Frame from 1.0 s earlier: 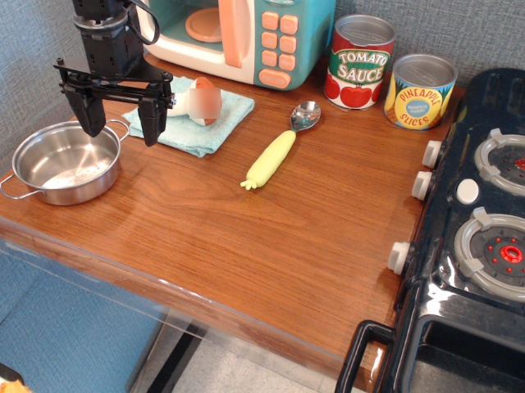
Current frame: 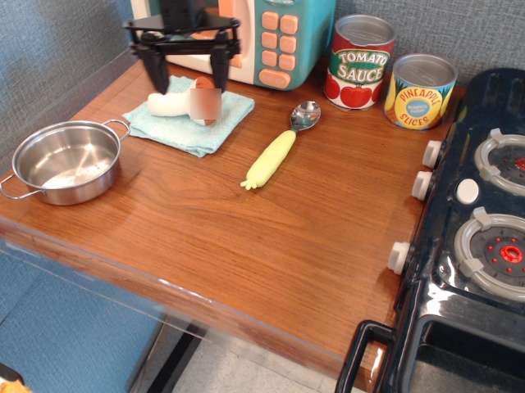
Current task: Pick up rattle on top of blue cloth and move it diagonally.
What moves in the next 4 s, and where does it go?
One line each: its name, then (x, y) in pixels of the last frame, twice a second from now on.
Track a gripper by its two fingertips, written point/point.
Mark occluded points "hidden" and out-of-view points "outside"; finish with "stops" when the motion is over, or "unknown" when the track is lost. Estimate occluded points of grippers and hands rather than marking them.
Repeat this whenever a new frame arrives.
mushroom-shaped rattle: (189, 102) (189, 102) (189, 102) (189, 104) (199, 110) (236, 186) (241, 247) (236, 272) (238, 268)
black robot gripper: (162, 93)/(221, 93) (175, 95)/(227, 98) (176, 107)/(220, 111) (185, 111)/(213, 114) (193, 116)/(222, 121) (228, 193)/(256, 203) (228, 251)/(255, 267) (200, 238)/(260, 261) (183, 220)/(252, 242)

